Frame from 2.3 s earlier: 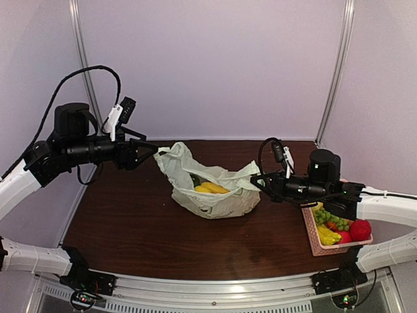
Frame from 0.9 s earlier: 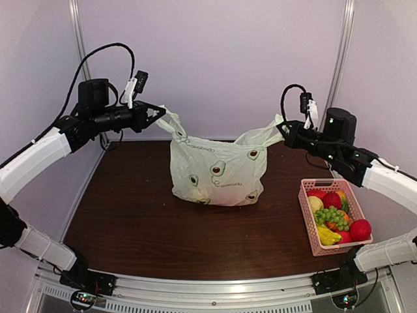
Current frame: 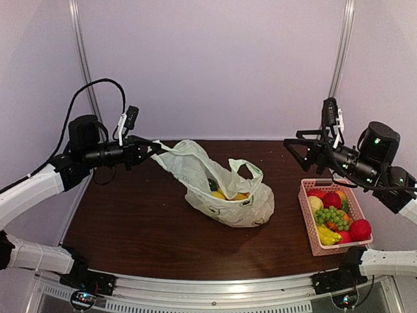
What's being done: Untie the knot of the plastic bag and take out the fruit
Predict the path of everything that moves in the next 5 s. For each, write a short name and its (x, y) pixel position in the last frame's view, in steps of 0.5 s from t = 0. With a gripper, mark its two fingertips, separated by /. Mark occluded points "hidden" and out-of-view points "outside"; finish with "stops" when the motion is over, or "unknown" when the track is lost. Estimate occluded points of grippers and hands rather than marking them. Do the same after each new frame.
pale green plastic bag: (218, 187) (217, 188) (218, 189) (220, 183) (221, 168) (229, 170) (231, 172) (231, 172) (227, 175) (224, 177) (220, 177)
yellow lemon: (218, 198) (218, 198) (216, 200) (228, 194) (237, 190) hidden hidden hidden hidden hidden hidden
robot's left gripper: (160, 146)/(160, 146) (158, 151)/(158, 151) (160, 152)/(160, 152) (160, 145)/(160, 145) (155, 126)/(157, 128) (150, 150)/(161, 155) (172, 165)/(186, 166) (184, 170)/(184, 170) (158, 171)/(160, 171) (152, 130)/(166, 137) (183, 133)/(198, 144)
robot's right gripper: (283, 142)/(295, 135) (217, 135)/(237, 121) (195, 170)/(212, 151) (214, 150)/(214, 150) (249, 112)/(249, 112) (257, 127)/(257, 127) (259, 126)/(259, 126) (266, 123)/(266, 123) (276, 124)/(276, 124) (254, 129)/(254, 129) (250, 133)/(250, 133)

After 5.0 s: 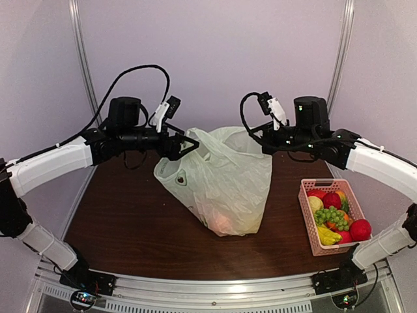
pale green plastic bag: (220, 177) (221, 178) (222, 178) (225, 178) (221, 183) (218, 192) (222, 207) (226, 218) (223, 211) (222, 198) (221, 198)
yellow lemon: hidden hidden hidden (212, 191) (212, 192) (210, 194) (210, 195) (215, 199) (215, 200) (213, 200) hidden
robot's left gripper: (183, 134)/(198, 145) (190, 134)/(197, 140) (199, 158)/(199, 158) (210, 234)/(210, 234) (214, 246)/(214, 247) (215, 257)/(215, 257) (206, 225)/(211, 246) (164, 186)/(186, 196) (176, 200)/(184, 203) (186, 196)/(186, 196) (186, 198)/(186, 198)
robot's right gripper: (250, 133)/(250, 133) (249, 133)/(249, 133) (252, 134)/(252, 134) (249, 136)/(265, 132) (230, 149)/(245, 139) (205, 184)/(223, 173) (227, 223)/(243, 212) (231, 245)/(244, 236) (221, 234)/(236, 225) (207, 204)/(229, 196) (201, 207)/(222, 199)

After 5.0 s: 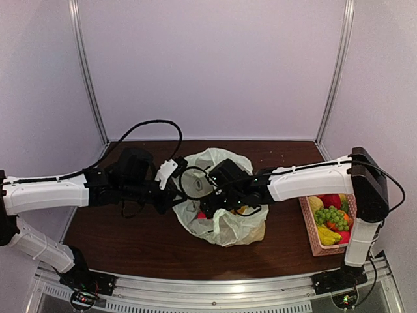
pale green plastic bag: (221, 198) (219, 200) (219, 201) (219, 201) (219, 201) (221, 196) (219, 196) (210, 197) (208, 192) stops
red apple: (207, 216) hidden hidden hidden (211, 202) (224, 185) (234, 192) (224, 197) (242, 159) (295, 158) hidden
robot's left gripper: (186, 198)/(186, 198) (185, 198)/(185, 198) (183, 200)/(183, 200) (178, 194)/(178, 194) (179, 195)/(179, 195) (173, 188)/(173, 188) (161, 176)/(161, 176) (154, 169)/(154, 169) stops
robot's right gripper: (201, 208)/(222, 200) (197, 218)/(217, 210) (199, 219)/(216, 212) (209, 201)/(227, 193) (194, 211)/(209, 200) (206, 187)/(220, 175) (218, 194)/(233, 182) (209, 203)/(221, 190) (211, 162)/(225, 151) (293, 139)/(310, 141) (307, 170)/(323, 174)

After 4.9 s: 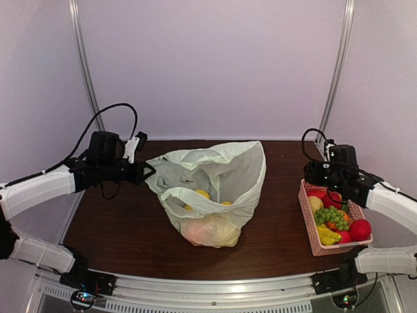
pale green plastic bag: (210, 190) (210, 190) (210, 190) (209, 189) (210, 189) (206, 187) (205, 187) (205, 187) (205, 184) (210, 163) (203, 170)
yellow lemon: (200, 198) (200, 198) (200, 198) (200, 198) (200, 198) (196, 202) (195, 203) (195, 203) hidden (198, 186) (194, 194)
robot's left gripper: (155, 170)/(155, 170) (155, 171)/(155, 171) (155, 171)/(155, 171) (155, 171)/(155, 171) (156, 172)/(156, 172) (144, 158)/(156, 164) (161, 126)/(177, 139) (193, 141)/(205, 156) (195, 153)/(195, 153) (170, 139)/(170, 139) (171, 153)/(171, 153)
robot's right gripper: (305, 168)/(322, 172) (308, 181)/(324, 186) (305, 180)/(326, 187) (312, 178)/(329, 183) (309, 176)/(323, 181) (310, 177)/(330, 183) (297, 163)/(317, 168) (261, 165)/(275, 162) (245, 165)/(245, 165) (245, 123)/(245, 123) (240, 131)/(260, 127)

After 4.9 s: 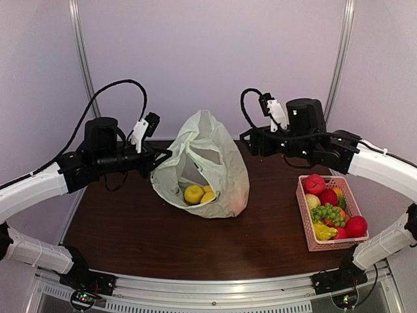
pale green plastic bag: (203, 170) (202, 170) (203, 169) (210, 168) (210, 169) (207, 170) (200, 185) (202, 192) stops
yellow lemon: (194, 194) (194, 194) (201, 190) (219, 181) (219, 181) hidden (218, 181) (211, 201) (210, 203) (210, 204) (213, 206)
robot's left gripper: (171, 153)/(171, 153) (169, 153)/(169, 153) (167, 152)/(167, 152) (165, 153)/(165, 153) (166, 154)/(166, 154) (164, 157)/(164, 157) (157, 193)/(157, 193) (155, 199)/(155, 199) stops
robot's right gripper: (240, 137)/(259, 133) (190, 149)/(215, 134) (222, 165)/(223, 165) (256, 199)/(268, 196) (232, 143)/(253, 139) (197, 184)/(213, 177) (192, 227)/(207, 219) (188, 179)/(207, 172) (197, 193)/(217, 184) (197, 201)/(217, 192) (200, 200)/(215, 193)

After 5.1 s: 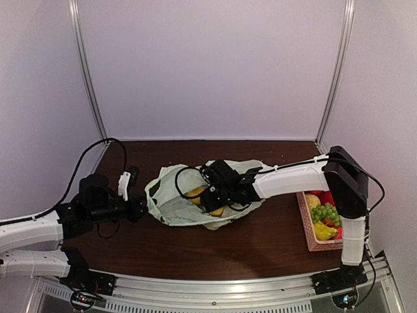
pale green plastic bag: (205, 194) (205, 192) (219, 196) (213, 196) stops
yellow lemon: (214, 206) (212, 198) (247, 159) (307, 153) (334, 175) (337, 181) (336, 182) (337, 182) (337, 182) (337, 183) hidden
robot's left gripper: (155, 201)/(155, 201) (156, 203)/(156, 203) (157, 206)/(157, 206) (156, 204)/(156, 204) (153, 202)/(153, 202) (153, 203)/(153, 203) (155, 204)/(155, 204) (154, 197)/(154, 197) (134, 177)/(151, 181) (151, 162)/(166, 169) (171, 172)/(174, 175)
robot's right gripper: (203, 201)/(218, 194) (200, 189)/(215, 182) (238, 148)/(255, 145) (304, 143)/(321, 146) (330, 165)/(345, 172) (334, 170)/(348, 177) (332, 170)/(352, 179) (333, 151)/(354, 161) (289, 144)/(303, 143) (257, 163)/(270, 154) (222, 168)/(241, 152)

